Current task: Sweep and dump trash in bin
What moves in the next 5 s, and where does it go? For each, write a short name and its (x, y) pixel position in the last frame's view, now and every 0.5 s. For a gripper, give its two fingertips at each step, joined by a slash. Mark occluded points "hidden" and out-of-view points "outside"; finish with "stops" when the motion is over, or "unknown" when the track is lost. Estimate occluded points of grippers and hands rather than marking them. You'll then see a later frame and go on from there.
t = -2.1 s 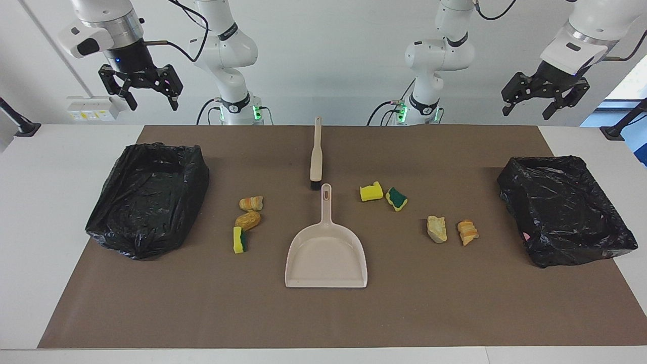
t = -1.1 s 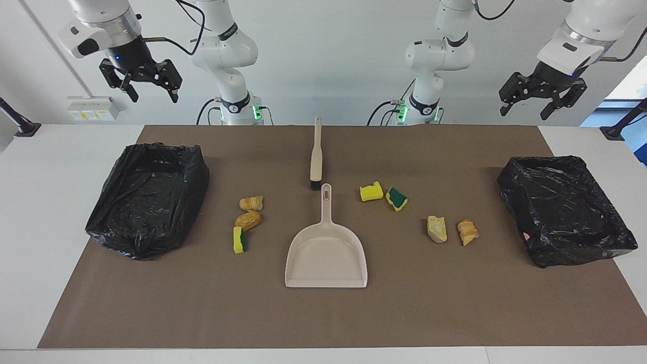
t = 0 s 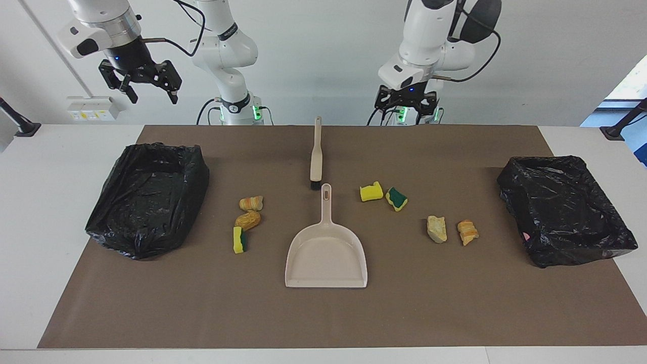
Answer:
beige hand brush: (316, 156) (316, 156) (316, 156) (316, 156) (316, 156) (316, 156) (321, 155) (352, 163) (389, 178) (429, 187) (473, 197)
yellow sponge piece: (371, 191) (371, 191) (371, 191) (371, 191) (371, 191) (371, 191) (371, 191) (377, 193) (401, 201) (419, 208) (413, 206)
green-topped yellow sponge piece: (396, 199) (396, 199) (396, 199) (396, 199) (396, 199) (396, 199) (396, 199) (400, 199) (417, 201) (436, 205) (435, 205)
robot's left gripper: (385, 118)/(416, 122) (336, 130)/(363, 132) (315, 135)/(340, 138) (310, 131)/(333, 135) (308, 132)/(328, 136) (312, 135)/(325, 137) (321, 134)/(327, 135) (352, 137)/(359, 138) (383, 154)/(390, 154) (423, 157)/(431, 157) (467, 169)/(475, 168)
robot's right gripper: (137, 101)/(174, 102) (137, 101)/(174, 102) (137, 101)/(174, 102) (144, 109)/(182, 109) (177, 151)/(214, 149) (213, 184)/(248, 183) (250, 193)/(284, 194) (263, 194)/(296, 195) (297, 205)/(327, 207) (309, 206)/(338, 209) (311, 204)/(339, 207)

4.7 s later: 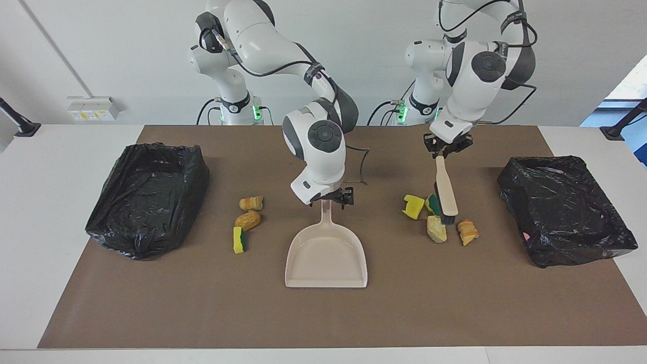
beige hand brush: (444, 185) (491, 204) (475, 208) (459, 209) (459, 200) (460, 194) (443, 197) (417, 199) (393, 191) (375, 177) (400, 180)
beige dustpan: (326, 249) (326, 249) (323, 249) (324, 239) (329, 213) (335, 194) (345, 188) (351, 187) stops
yellow sponge piece: (413, 206) (413, 206) (413, 206) (412, 206) (411, 206) (411, 206) (406, 207) (386, 203) (362, 192) (343, 181) (343, 181)
green-topped yellow sponge piece: (435, 204) (436, 205) (436, 205) (434, 205) (432, 205) (432, 205) (425, 205) (405, 203) (380, 194) (360, 182) (360, 183)
pale bread chunk: (437, 229) (437, 229) (437, 229) (429, 227) (423, 226) (423, 226) (417, 228) (394, 225) (363, 214) (341, 199) (341, 200)
golden croissant chunk: (467, 233) (467, 233) (459, 230) (447, 227) (439, 225) (439, 225) (432, 225) (408, 223) (378, 215) (355, 202) (355, 202)
robot's left gripper: (435, 157)/(443, 157) (474, 179)/(481, 178) (465, 185)/(473, 185) (445, 182)/(453, 182) (452, 172)/(459, 171) (446, 171)/(454, 169) (430, 174)/(437, 172) (411, 175)/(418, 176) (383, 164)/(390, 166) (378, 150)/(385, 152) (396, 154)/(404, 155)
robot's right gripper: (312, 204)/(341, 207) (312, 204)/(338, 207) (321, 206)/(330, 207) (318, 201)/(328, 201) (290, 169)/(299, 164) (289, 169)/(295, 162) (307, 171)/(311, 164) stops

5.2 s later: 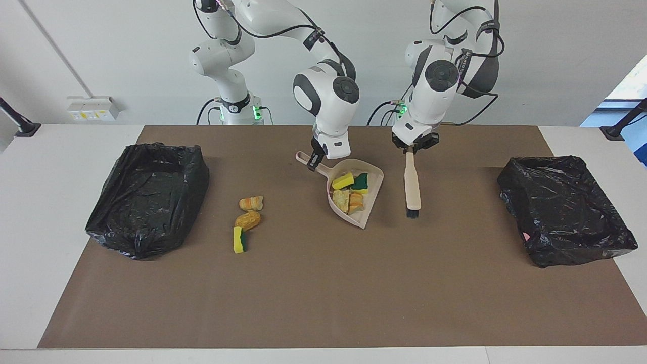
beige hand brush: (411, 181) (414, 180) (410, 178) (382, 167) (343, 147) (343, 143) (342, 143) stops
beige dustpan: (351, 188) (338, 192) (284, 191) (213, 181) (152, 172) (112, 169) (105, 171) (100, 173) (85, 166) (110, 163) (166, 173)
yellow sponge piece: (343, 181) (330, 184) (276, 180) (207, 170) (148, 162) (108, 159) (106, 164) (124, 171) (140, 176) hidden hidden
green-topped yellow sponge piece: (360, 183) (348, 189) (297, 186) (229, 176) (170, 167) (132, 165) (129, 170) (139, 176) (151, 179) stops
pale bread chunk: (341, 200) (325, 204) (265, 203) (195, 195) (133, 186) (95, 182) (98, 188) (118, 200) (133, 209) stops
golden croissant chunk: (355, 202) (341, 208) (284, 208) (214, 199) (153, 190) (115, 186) (119, 190) (139, 196) (158, 199) stops
robot's left gripper: (404, 153)/(412, 153) (407, 151)/(415, 151) (407, 151)/(415, 151) (373, 138)/(381, 138) (334, 125)/(340, 125) (335, 121)/(341, 121) (334, 122)/(340, 122) (333, 124)/(339, 124) (334, 125)/(340, 125) (333, 125)/(344, 126) (336, 132)/(360, 135)
robot's right gripper: (312, 170)/(316, 164) (296, 168)/(301, 162) (239, 161)/(247, 155) (159, 154)/(168, 146) (100, 146)/(110, 138) (56, 138)/(66, 131) (46, 145)/(55, 137) (42, 148)/(49, 139) (24, 137)/(32, 129) (32, 113)/(42, 106) (123, 131)/(135, 126)

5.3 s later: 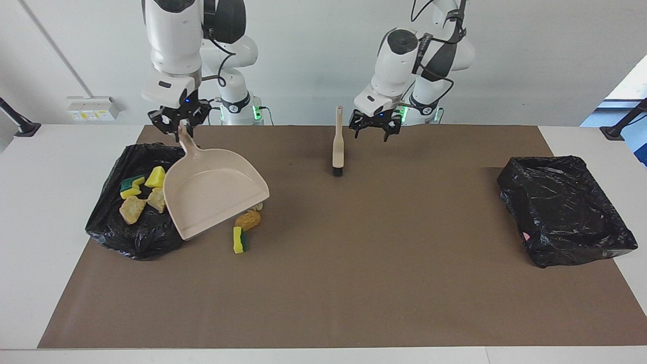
beige dustpan: (210, 186) (272, 211) (319, 232) (349, 238) (354, 239) stops
robot's left gripper: (356, 137)/(383, 140) (401, 149)/(433, 151) (453, 148)/(488, 150) (476, 131)/(513, 134) (481, 128)/(518, 131) (481, 120)/(520, 123) (482, 120)/(521, 122) (482, 121)/(521, 123) (473, 128)/(512, 131) (419, 161)/(455, 167) (366, 190)/(397, 193)
robot's right gripper: (176, 139)/(188, 136) (259, 164)/(270, 164) (315, 187)/(325, 187) (342, 197)/(352, 198) (344, 198)/(362, 198) (327, 163)/(357, 164) (325, 125)/(352, 125) (330, 126)/(354, 127) (330, 126)/(353, 128) (336, 128)/(347, 129) (333, 124)/(339, 125)

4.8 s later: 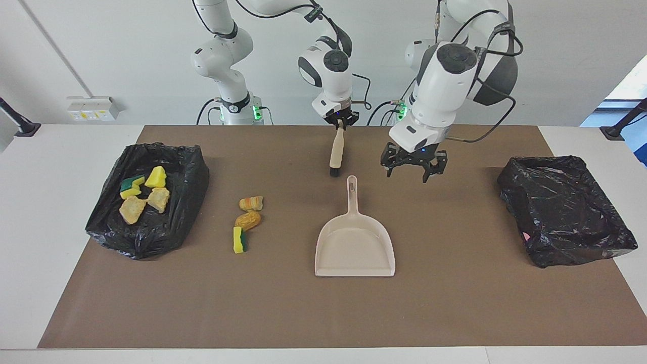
beige hand brush: (338, 144) (311, 143) (262, 158) (221, 185) (222, 204) (242, 200) (248, 198) (250, 191) (247, 182) (259, 181) (276, 183)
beige dustpan: (354, 239) (354, 239) (354, 239) (354, 239) (355, 239) (359, 231) (357, 221) (353, 212) (352, 208) stops
small striped croissant piece: (252, 203) (252, 203) (252, 203) (252, 203) (252, 203) (255, 203) (263, 201) (266, 200) (266, 200) (270, 199) (286, 200)
brown oval bread roll: (248, 220) (248, 220) (248, 220) (248, 220) (248, 220) (256, 218) (273, 214) (276, 213) (276, 213) (277, 213) (294, 213)
narrow yellow-green sponge piece: (240, 240) (240, 240) (240, 240) (240, 240) (240, 240) (245, 238) (250, 237) (247, 229) (248, 222) (250, 223) (266, 224)
robot's left gripper: (390, 176)/(423, 180) (353, 200)/(382, 202) (343, 206)/(371, 207) (342, 211)/(362, 211) (351, 213)/(361, 213) (372, 202)/(381, 206) (381, 201)/(387, 208) (377, 195)/(380, 202) stops
robot's right gripper: (338, 128)/(344, 129) (310, 121)/(316, 121) (259, 135)/(267, 135) (207, 164)/(215, 163) (210, 183)/(217, 182) (235, 177)/(242, 176) (247, 171)/(255, 170) (238, 168)/(245, 167) (240, 157)/(248, 156) (256, 158)/(263, 158) (273, 163)/(280, 162)

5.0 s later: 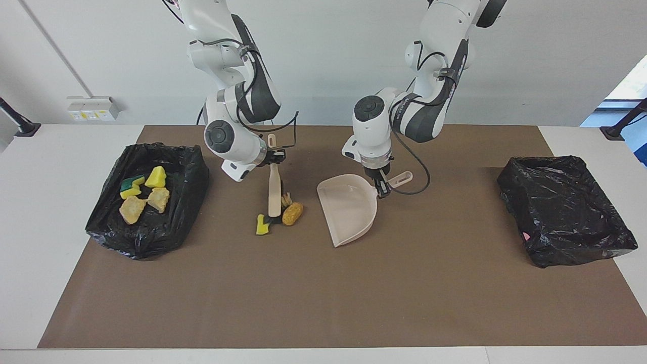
beige hand brush: (274, 183) (307, 176) (312, 172) (284, 175) (292, 176) (316, 170) (317, 165) (308, 154) (312, 144) (318, 147) (319, 149)
beige dustpan: (354, 205) (354, 205) (354, 204) (354, 201) (355, 197) (356, 195) (357, 194) (378, 195) (441, 191) (528, 182) (579, 176)
small striped croissant piece: (284, 200) (306, 197) (307, 196) (306, 196) (311, 194) (329, 185) (337, 182) (354, 182) (413, 177) (494, 170) (542, 164)
brown oval bread roll: (292, 213) (326, 204) (343, 198) (344, 195) (345, 191) (353, 188) (359, 188) (380, 187) (443, 182) (528, 172) (578, 165)
narrow yellow-green sponge piece: (264, 224) (306, 218) (328, 209) (320, 202) (322, 194) (339, 185) (348, 182) (369, 182) (429, 177) (512, 168) (562, 162)
robot's left gripper: (378, 190)/(382, 198) (378, 190)/(382, 197) (378, 191)/(382, 199) (378, 192)/(380, 200) (380, 189)/(381, 197) (381, 186)/(382, 193) (381, 187)/(383, 194) (399, 191)/(401, 198) (470, 179)/(474, 187) (566, 164)/(574, 171) (634, 157)/(642, 165)
robot's right gripper: (272, 162)/(278, 161) (308, 152)/(314, 151) (309, 148)/(315, 146) (269, 155)/(276, 153) (280, 156)/(286, 154) (309, 148)/(315, 146) (315, 147)/(322, 145) (296, 127)/(303, 127) (312, 122)/(319, 121) (317, 127)/(323, 127) (318, 130)/(324, 130)

